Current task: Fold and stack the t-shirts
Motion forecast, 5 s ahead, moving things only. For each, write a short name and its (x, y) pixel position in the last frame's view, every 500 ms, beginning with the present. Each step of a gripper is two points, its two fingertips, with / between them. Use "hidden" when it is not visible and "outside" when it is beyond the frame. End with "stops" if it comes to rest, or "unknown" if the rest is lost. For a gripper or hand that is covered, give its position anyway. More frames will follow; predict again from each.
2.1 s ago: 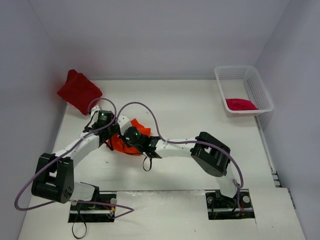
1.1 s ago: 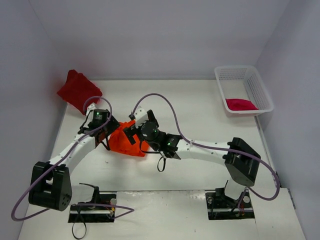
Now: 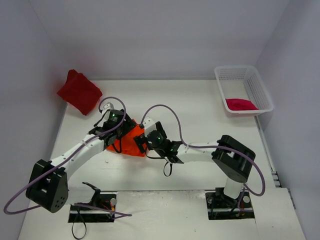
robot's left gripper: (125, 131)/(135, 123) (128, 135)/(137, 128) (127, 139)/(137, 132) (121, 143)/(131, 136) (113, 148)/(123, 142) (111, 148)/(122, 142) (111, 147)/(122, 141) (113, 134)/(123, 128) (118, 133)/(128, 127) (119, 134)/(129, 127) (119, 139)/(129, 133)
robot's right gripper: (139, 142)/(154, 132) (136, 148)/(151, 138) (134, 148)/(149, 139) (134, 148)/(149, 139) (135, 148)/(150, 139) (135, 148)/(150, 139) (135, 148)/(150, 139) (138, 145)/(153, 136) (142, 137)/(158, 128) (141, 133)/(156, 123) (143, 137)/(157, 127)

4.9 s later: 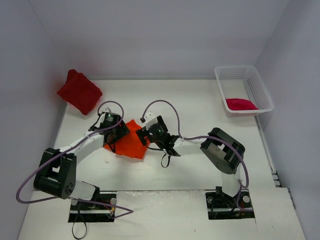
orange t-shirt: (128, 140) (130, 138) (133, 136) stops
robot's left gripper: (119, 138)/(129, 132) (122, 134)/(132, 128) (127, 129)/(136, 123) (129, 128)/(138, 122) (127, 123)/(137, 117) (120, 122)/(130, 116) (111, 132)/(121, 126) (108, 144)/(119, 137) (109, 146)/(118, 139) (112, 148)/(121, 141) (113, 146)/(121, 138)
robot's right gripper: (142, 135)/(156, 126) (146, 143)/(160, 134) (141, 153)/(156, 143) (139, 158)/(154, 147) (140, 156)/(155, 145) (136, 135)/(151, 123) (139, 135)/(153, 124) (138, 135)/(152, 125) (140, 139)/(154, 128) stops

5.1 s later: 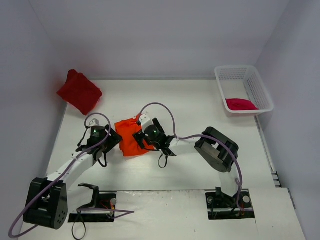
robot's left gripper: (112, 145)/(121, 137) (110, 145)/(118, 137) (113, 143)/(120, 136) (114, 144)/(121, 137) (112, 140)/(119, 132) (114, 140)/(120, 132) (115, 139)/(122, 131) (113, 140)/(120, 133) (115, 139)/(121, 132) (117, 136)/(123, 130) (119, 135)/(124, 129)

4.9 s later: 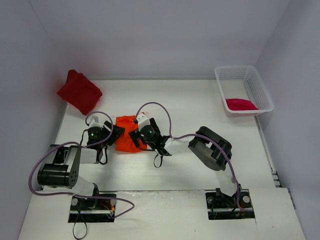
orange t-shirt: (131, 134) (131, 133) (128, 135) (127, 134) (127, 134) (128, 135) (129, 137) (130, 137) (128, 136) (127, 129) (124, 122)
robot's left gripper: (118, 135)/(124, 129) (120, 136)/(126, 130) (120, 141)/(126, 135) (122, 142)/(127, 136) (124, 141)/(126, 138) (123, 142)/(125, 140) (123, 144)/(124, 142) (122, 144)/(124, 142) (120, 143)/(122, 141) (120, 131)/(122, 129) (119, 124)/(120, 122)
robot's right gripper: (135, 138)/(149, 129) (134, 138)/(149, 128) (134, 137)/(148, 128) (133, 137)/(147, 128) (133, 137)/(147, 127) (133, 136)/(147, 127) (140, 137)/(154, 128) (153, 121)/(170, 113) (160, 128)/(176, 120) (161, 132)/(177, 124) (162, 132)/(179, 124)

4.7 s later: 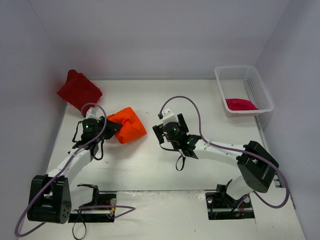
orange t-shirt: (126, 125) (124, 119) (116, 108) (109, 98) (101, 87) (91, 81) (85, 76) (83, 74) (82, 73) (77, 65) (77, 66)
robot's left gripper: (119, 127)/(121, 125) (118, 120)/(119, 118) (112, 105)/(114, 104) (105, 100)/(107, 98) (96, 87)/(98, 86) (84, 81)/(86, 80) (79, 72)/(82, 70) (74, 63)/(77, 62) (78, 72)/(81, 71) (73, 61)/(76, 61) (74, 66)/(77, 66)
robot's right gripper: (161, 132)/(178, 124) (164, 132)/(181, 124) (166, 133)/(184, 126) (171, 132)/(189, 126) (172, 133)/(190, 127) (171, 136)/(189, 129) (171, 137)/(189, 130) (171, 139)/(189, 132) (173, 141)/(192, 134) stops

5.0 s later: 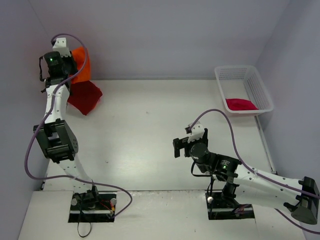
orange t-shirt: (77, 66) (80, 78) (83, 89) (81, 91) (81, 91) (81, 92) (85, 95) (91, 100) stops
robot's left gripper: (73, 64)/(76, 64) (80, 79)/(83, 78) (84, 91)/(86, 90) (80, 97)/(83, 95) (77, 99)/(83, 94) (73, 101)/(85, 91) (76, 99)/(89, 89) (74, 100)/(87, 89) (87, 95)/(102, 86) (84, 106)/(99, 96) (85, 110)/(100, 100)
robot's right gripper: (173, 142)/(192, 136) (173, 143)/(192, 136) (176, 144)/(194, 137) (176, 146)/(194, 139) (176, 146)/(194, 139) (175, 146)/(194, 139) (175, 147)/(194, 139) (176, 146)/(194, 139) (144, 136)/(160, 128) (131, 117)/(145, 113) (118, 121)/(130, 118)

